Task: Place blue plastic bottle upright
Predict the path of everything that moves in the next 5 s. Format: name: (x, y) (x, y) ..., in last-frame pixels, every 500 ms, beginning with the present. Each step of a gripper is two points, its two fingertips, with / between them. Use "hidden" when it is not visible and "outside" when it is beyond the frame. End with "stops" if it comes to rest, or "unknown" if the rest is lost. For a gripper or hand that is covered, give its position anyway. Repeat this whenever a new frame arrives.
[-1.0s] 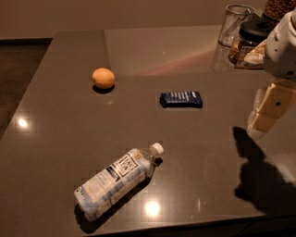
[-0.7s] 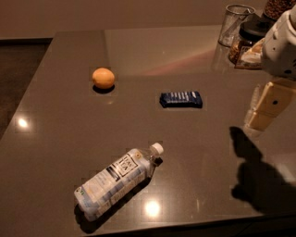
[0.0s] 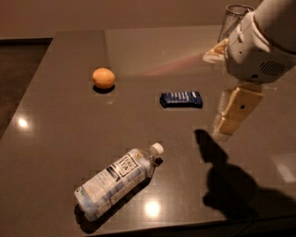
clear plastic bottle with blue label: (117, 182) (117, 182) (117, 182) (117, 182) (117, 182) (117, 182) (120, 178) (128, 150) (128, 116) (129, 97) (128, 81)
robot gripper with tan fingers: (220, 138)/(204, 58) (194, 154)/(165, 72) (171, 174)/(131, 93) (163, 193)/(112, 116) (152, 197)/(108, 135) (139, 194)/(111, 153) (136, 188)/(115, 156) (145, 159)/(122, 129) (148, 126)/(123, 98) (146, 108)/(120, 83) (142, 89)/(114, 68)

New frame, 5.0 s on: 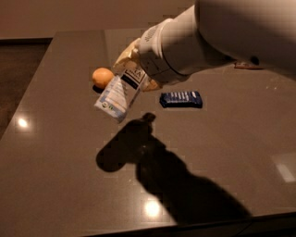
clear plastic bottle with blue label: (128, 81) (125, 75) (120, 70) (120, 63) (121, 59) (123, 59) (125, 66) (129, 74) (135, 81) (138, 87) (139, 96)
robot gripper with tan fingers: (142, 89)/(114, 68) (139, 82)/(110, 62) (136, 78)/(105, 59) (132, 66)/(103, 54) (129, 59)/(103, 54) (129, 54)/(104, 56) (133, 60)/(106, 66) (139, 68)/(111, 78) (149, 73)/(117, 87) (151, 78)/(122, 95) (153, 86)/(124, 103)

